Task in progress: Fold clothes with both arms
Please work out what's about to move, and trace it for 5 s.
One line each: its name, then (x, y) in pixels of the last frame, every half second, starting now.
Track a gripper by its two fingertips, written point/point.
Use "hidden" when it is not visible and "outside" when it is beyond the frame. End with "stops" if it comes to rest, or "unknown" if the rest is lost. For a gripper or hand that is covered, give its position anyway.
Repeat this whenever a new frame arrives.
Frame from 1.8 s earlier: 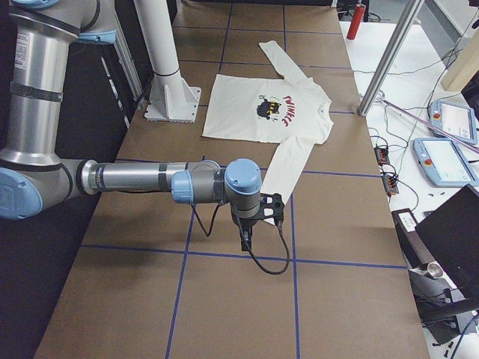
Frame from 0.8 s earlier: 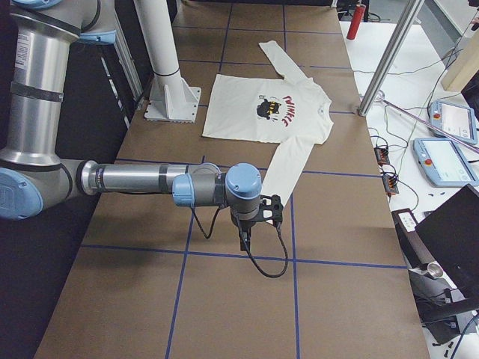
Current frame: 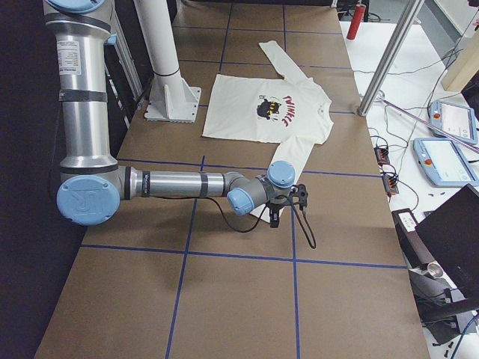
cream long-sleeve shirt: (272, 116) (272, 116) (272, 116) (272, 115) (272, 114) (272, 109) (270, 104) stops
robot's left gripper: outside outside outside outside outside outside outside outside (264, 1)/(260, 4) (269, 26)/(268, 31) (272, 39)/(272, 44)
robot's right gripper: (272, 202)/(272, 223) (273, 209)/(271, 228) (271, 217)/(270, 228) (272, 216)/(272, 216) (276, 176)/(276, 177) (285, 105)/(285, 105) (283, 71)/(283, 71) (279, 64)/(278, 65) (279, 59)/(277, 66) (288, 66)/(282, 80) (288, 86)/(282, 101)

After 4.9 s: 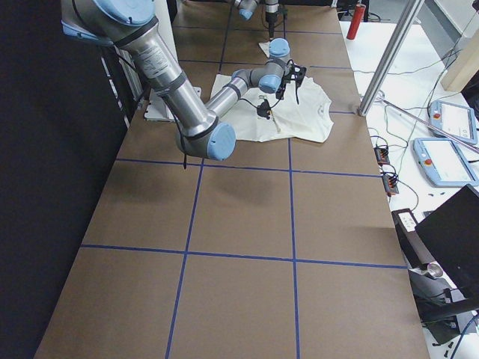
robot's left gripper: (272, 38)/(271, 43) (273, 40)/(273, 45) (273, 41)/(273, 46) (273, 44)/(273, 45) (277, 46)/(277, 46) (274, 69)/(274, 69) (265, 113)/(265, 113) (268, 129)/(268, 130) (269, 113)/(271, 117) (259, 78)/(260, 82) (258, 73)/(258, 76)
robot's right gripper: (289, 83)/(283, 99) (286, 87)/(280, 103) (285, 86)/(280, 102) (284, 84)/(279, 100) (282, 94)/(277, 111) (286, 133)/(283, 153) (281, 152)/(280, 173) (280, 153)/(279, 174) (267, 139)/(263, 158) (233, 123)/(226, 138) (213, 128)/(206, 140)

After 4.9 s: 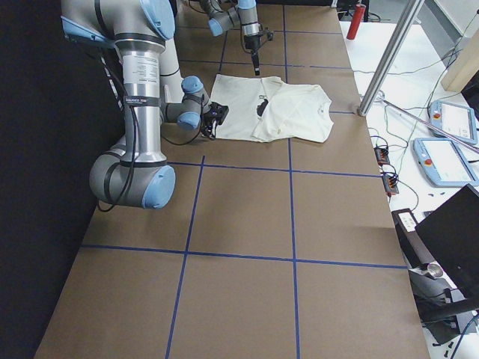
robot's left gripper: (258, 73)/(258, 76) (258, 73)/(259, 76) (258, 73)/(259, 76) (258, 73)/(259, 76) (256, 72)/(258, 76) (242, 73)/(244, 77) (224, 76)/(227, 82) (214, 78)/(217, 85) (210, 80)/(212, 86) stops
robot's right gripper: (216, 126)/(208, 139) (209, 132)/(203, 140) (207, 133)/(203, 139) (205, 135)/(203, 137) (205, 134)/(204, 134) (202, 135)/(202, 136) stops

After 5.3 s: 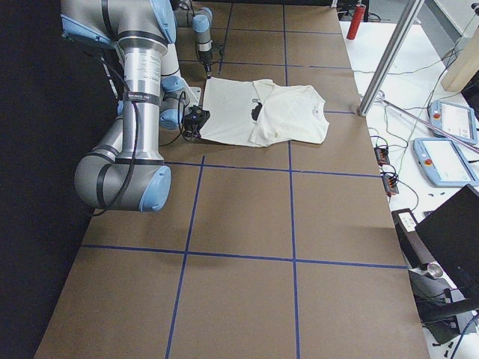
cream long-sleeve shirt: (264, 112) (261, 110) (261, 109) (268, 110) (275, 111) (280, 111) (285, 111) stops
robot's left gripper: (210, 79)/(210, 79) (210, 70)/(210, 70) (209, 67)/(209, 67) (220, 64)/(220, 64) (260, 63)/(260, 63) (288, 66)/(288, 66) (301, 75)/(302, 75) (304, 76)/(304, 77) (300, 71)/(303, 73) (298, 68)/(301, 70) (298, 68)/(301, 70)
robot's right gripper: (200, 137)/(200, 138) (198, 132)/(198, 132) (194, 127)/(194, 127) (210, 119)/(210, 120) (246, 122)/(246, 122) (287, 132)/(287, 133) (304, 138)/(304, 138) (308, 136)/(307, 137) (290, 123)/(285, 131) (262, 130)/(255, 139) (260, 133)/(252, 142)

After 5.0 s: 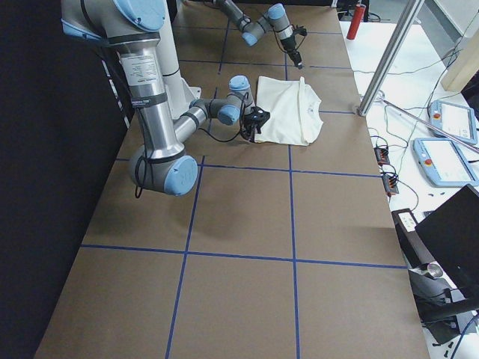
cream long-sleeve shirt: (287, 111) (287, 111) (268, 116) (245, 122) (231, 126) (231, 126) (231, 125) (231, 125) (234, 124) (250, 117) (267, 111)
robot's left gripper: (298, 68)/(301, 70) (298, 68)/(301, 70) (298, 68)/(301, 70) (294, 67)/(297, 69) (272, 68)/(276, 69) (244, 82)/(249, 85) (240, 89)/(244, 92) (244, 90)/(247, 92) (251, 89)/(252, 89) (279, 80)/(279, 80) (307, 80)/(307, 80)
robot's right gripper: (260, 133)/(252, 142) (259, 137)/(255, 141) (244, 128)/(243, 128) (195, 110)/(195, 110) (195, 107)/(188, 114) (222, 103)/(208, 116) (230, 108)/(216, 121) (230, 112)/(217, 124) (230, 113)/(217, 125) (230, 110)/(218, 123) (235, 101)/(223, 114)

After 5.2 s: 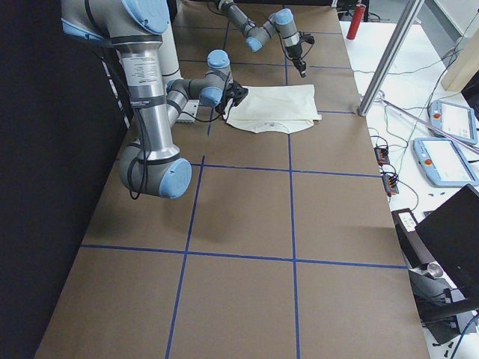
robot's left gripper: (299, 75)/(300, 76) (280, 65)/(283, 67) (277, 65)/(280, 67) (276, 65)/(279, 68) (276, 65)/(279, 67) (276, 64)/(279, 67) (276, 65)/(279, 67) (276, 65)/(279, 67) (259, 76)/(263, 78) (234, 85)/(238, 88) (224, 87)/(228, 91)
robot's right gripper: (237, 101)/(226, 114) (238, 104)/(232, 117) (235, 112)/(234, 124) (234, 120)/(235, 130) (232, 123)/(233, 133) (239, 115)/(233, 128) (239, 118)/(232, 127) (235, 123)/(234, 124) (231, 118)/(231, 119) stops

